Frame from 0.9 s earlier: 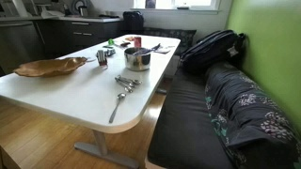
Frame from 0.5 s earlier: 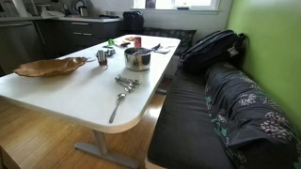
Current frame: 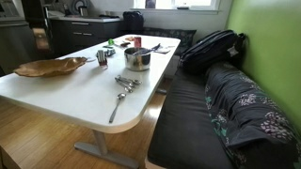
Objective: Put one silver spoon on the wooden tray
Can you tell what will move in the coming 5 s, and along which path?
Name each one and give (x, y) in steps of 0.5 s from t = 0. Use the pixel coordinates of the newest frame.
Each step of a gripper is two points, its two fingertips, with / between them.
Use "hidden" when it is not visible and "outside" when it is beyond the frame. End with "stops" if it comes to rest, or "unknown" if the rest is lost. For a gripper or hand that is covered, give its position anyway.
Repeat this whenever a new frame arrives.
gripper: (46, 50)/(50, 54) (55, 84)/(55, 85) (91, 85)/(79, 81) (106, 98)/(89, 90) (116, 95)/(97, 89) (117, 97)/(95, 94) (113, 101)/(92, 95) (125, 96)/(101, 95) (124, 96)/(101, 96) (125, 102)/(113, 102) (127, 103)/(117, 102)

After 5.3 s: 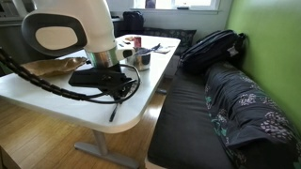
long silver spoon: (117, 105) (113, 95) (89, 76) (76, 65) (75, 61) (74, 57) (71, 62) (70, 66) (73, 64) (68, 67) (67, 69)
gripper: (122, 102)/(117, 102) (116, 95)/(114, 95) (93, 69)/(91, 68) (77, 62)/(75, 62) (74, 60)/(72, 60) (73, 55)/(71, 56) (71, 60)/(70, 61) (71, 65)/(69, 65) (73, 63)/(71, 63) (69, 66)/(67, 67) (79, 57)/(69, 61)

